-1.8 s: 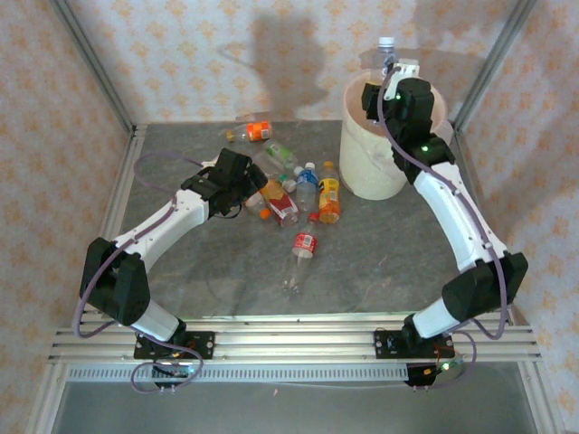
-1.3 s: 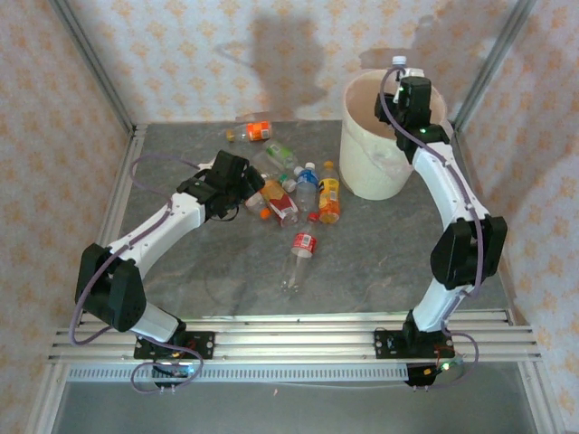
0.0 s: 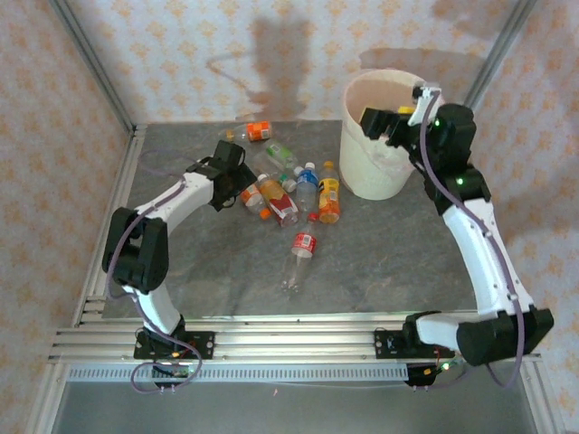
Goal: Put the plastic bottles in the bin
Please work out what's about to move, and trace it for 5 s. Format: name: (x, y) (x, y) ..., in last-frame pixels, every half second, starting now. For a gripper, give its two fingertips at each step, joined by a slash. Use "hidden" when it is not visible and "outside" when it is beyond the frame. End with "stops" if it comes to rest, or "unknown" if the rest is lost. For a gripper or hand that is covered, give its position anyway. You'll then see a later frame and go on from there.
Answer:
clear bottle with orange cap and label: (253, 199) (253, 199) (253, 195) (252, 177) (259, 162) (276, 153) (284, 150) (300, 148) (344, 118) (395, 86) (412, 92)
robot's left gripper: (223, 198)/(246, 180) (237, 192)/(255, 176) (242, 192)/(256, 181) (232, 187)/(244, 177) (257, 138)/(267, 127) (276, 129)/(284, 121) (277, 130)/(285, 121) (262, 141)/(282, 127) (226, 152)/(251, 139) (204, 164)/(232, 147) (199, 168)/(228, 151)
robot's right gripper: (366, 109)/(398, 110) (343, 153)/(374, 143) (341, 157)/(372, 146) (340, 153)/(369, 152) (295, 160)/(319, 157) (263, 157)/(282, 155) (263, 160)/(272, 158) (274, 161)/(286, 158) (326, 133)/(342, 130) (383, 89)/(402, 89) (404, 98)/(423, 98)

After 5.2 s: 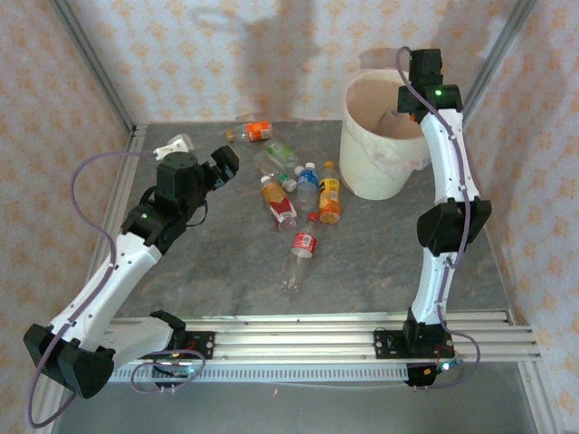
tea bottle with gold and red label: (280, 203) (280, 203) (280, 203) (280, 203) (280, 203) (280, 203) (275, 203) (271, 194) (271, 172) (280, 150) (284, 150)
robot's left gripper: (199, 169)/(228, 152) (203, 173)/(231, 155) (214, 179)/(241, 161) (227, 192)/(256, 176) (251, 191)/(281, 179) (257, 199)/(284, 190) (261, 206)/(277, 199) (261, 193)/(275, 187) (266, 165)/(280, 156) (281, 142)/(295, 134) (284, 141)/(298, 134)
robot's right gripper: (409, 100)/(429, 100) (409, 98)/(437, 98) (408, 92)/(439, 98) (378, 115)/(412, 121) (380, 137)/(415, 139) (383, 139)/(420, 140) (384, 140)/(420, 141) (368, 142)/(398, 141) (342, 144)/(367, 145) (285, 163)/(310, 159) (274, 172)/(296, 166)

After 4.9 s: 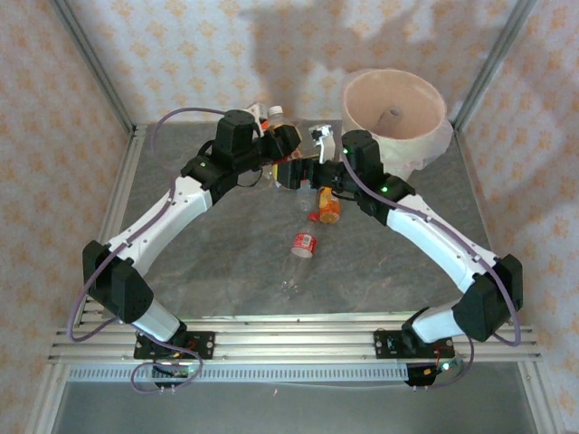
tea bottle with gold and red label: (283, 150) (285, 149) (294, 148) (315, 136) (354, 103) (396, 83) (382, 103) hidden hidden hidden hidden
robot's left gripper: (284, 142)/(297, 135) (285, 139)/(298, 133) (280, 146)/(305, 133) (261, 142)/(286, 128) (223, 167)/(250, 147) (219, 174)/(247, 153) (215, 177)/(242, 156) (220, 181)/(247, 160) (223, 183)/(249, 162) (231, 185)/(257, 165) (233, 185)/(258, 164)
robot's right gripper: (274, 169)/(296, 163) (279, 174)/(292, 171) (286, 174)/(300, 170) (302, 165)/(319, 162) (335, 128)/(356, 125) (392, 102)/(413, 105) (369, 122)/(390, 125) (363, 129)/(389, 132) (378, 122)/(409, 126) (336, 159)/(368, 149) (322, 200)/(353, 207)

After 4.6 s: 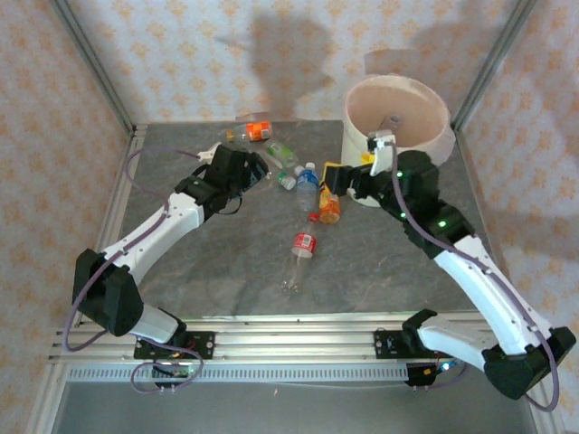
clear cola bottle with red label: (301, 253) (303, 253) (305, 253) (307, 248) (306, 223) (319, 157) (343, 129) (370, 112) (382, 107) (369, 121) (369, 122)
robot's left gripper: (231, 185)/(257, 165) (232, 185)/(257, 164) (235, 194)/(260, 174) (233, 195)/(259, 175) (233, 196)/(259, 177) (236, 196)/(262, 177) (237, 195)/(263, 177) (236, 193)/(262, 174) (237, 195)/(263, 176) (238, 198)/(265, 179) (240, 200)/(266, 181)
robot's right gripper: (329, 165)/(361, 158) (318, 209)/(347, 218) (294, 249)/(323, 253) (298, 247)/(315, 249) (295, 224)/(310, 224) (303, 153)/(320, 150) (355, 89)/(373, 87) (388, 74)/(407, 74) (368, 109)/(385, 107) (357, 119)/(381, 115) (366, 104)/(393, 106)

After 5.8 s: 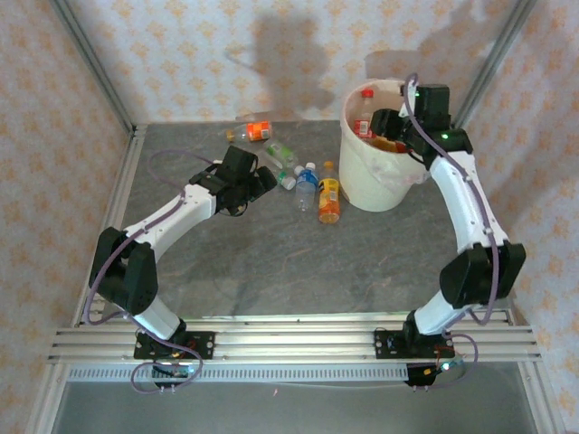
orange juice bottle with yellow label: (329, 193) (329, 193) (329, 193) (328, 192) (333, 177) (346, 142) (359, 106) (369, 108) (375, 134) hidden hidden
robot's left gripper: (242, 200)/(268, 182) (253, 200)/(279, 183) (256, 201)/(282, 183) (258, 199)/(283, 182) (259, 201)/(285, 184) (261, 198)/(287, 183) (251, 183)/(278, 167) (251, 184)/(278, 169) (251, 186)/(278, 170) (253, 188)/(280, 173) (258, 191)/(285, 177)
robot's right gripper: (375, 120)/(392, 123) (341, 138)/(366, 141) (322, 200)/(344, 202) (318, 204)/(339, 207) (323, 209)/(338, 211) (318, 195)/(334, 195) (330, 143)/(347, 137) (389, 124)/(408, 120) (391, 128)/(422, 123) (403, 115)/(437, 116) (372, 118)/(404, 116)

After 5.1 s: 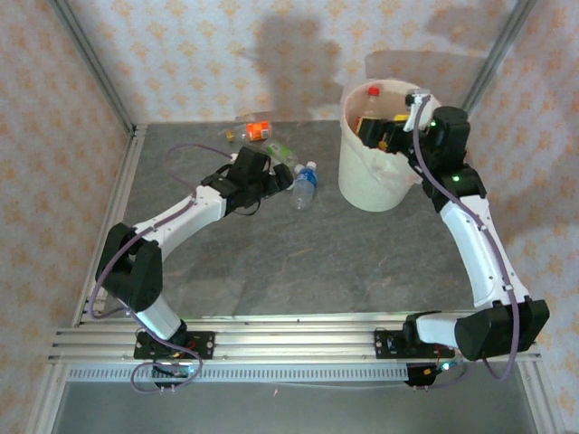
water bottle with blue label: (305, 186) (305, 186) (305, 186) (305, 186) (305, 185) (301, 156) (346, 123) (385, 101) (399, 120) (404, 128) (405, 131)
robot's left gripper: (259, 192)/(286, 178) (220, 196)/(248, 177) (207, 210)/(232, 188) (204, 210)/(229, 188) (202, 208)/(227, 187) (207, 208)/(231, 187) (223, 202)/(248, 183) (227, 198)/(252, 179) (229, 195)/(254, 176) (234, 197)/(259, 178) (247, 190)/(272, 173)
robot's right gripper: (363, 120)/(394, 118) (302, 166)/(335, 160) (293, 198)/(324, 197) (293, 185)/(319, 192) (301, 193)/(316, 198) (294, 171)/(311, 169) (330, 125)/(350, 120) (380, 115)/(400, 114) (389, 112)/(419, 106) (393, 98)/(429, 97) (390, 103)/(420, 110)

